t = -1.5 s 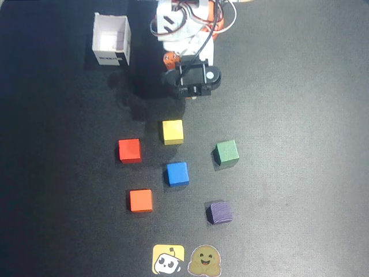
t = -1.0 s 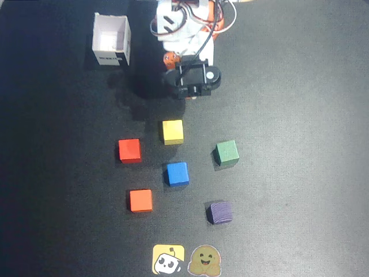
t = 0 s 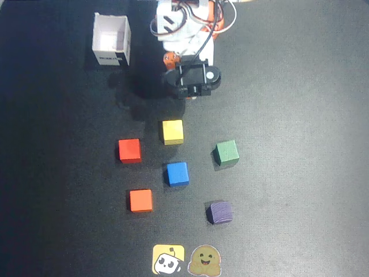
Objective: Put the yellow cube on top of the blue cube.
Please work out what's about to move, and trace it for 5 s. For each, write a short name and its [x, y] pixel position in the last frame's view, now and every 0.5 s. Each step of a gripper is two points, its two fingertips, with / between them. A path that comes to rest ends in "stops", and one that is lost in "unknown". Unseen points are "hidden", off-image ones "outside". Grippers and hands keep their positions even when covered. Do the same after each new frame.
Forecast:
gripper: [190, 96]/[190, 96] [190, 96]/[190, 96] [190, 96]/[190, 96] [190, 96]/[190, 96] [189, 96]/[189, 96] [189, 100]/[178, 99] [188, 105]/[173, 104] [187, 125]/[166, 125] [187, 131]/[167, 131] [186, 132]/[173, 132] [185, 128]/[173, 128]

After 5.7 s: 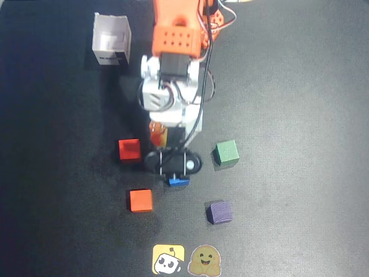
yellow cube: [169, 138] [175, 156] [179, 170] stops
gripper: [180, 146]/[168, 145] [189, 168]/[176, 168] [189, 170]/[176, 170] [188, 175]/[176, 175] [188, 175]/[175, 175] [188, 170]/[168, 169] [190, 169]/[167, 168] [191, 145]/[182, 145] [189, 101]/[188, 101] [189, 100]/[189, 100] [190, 96]/[189, 96]

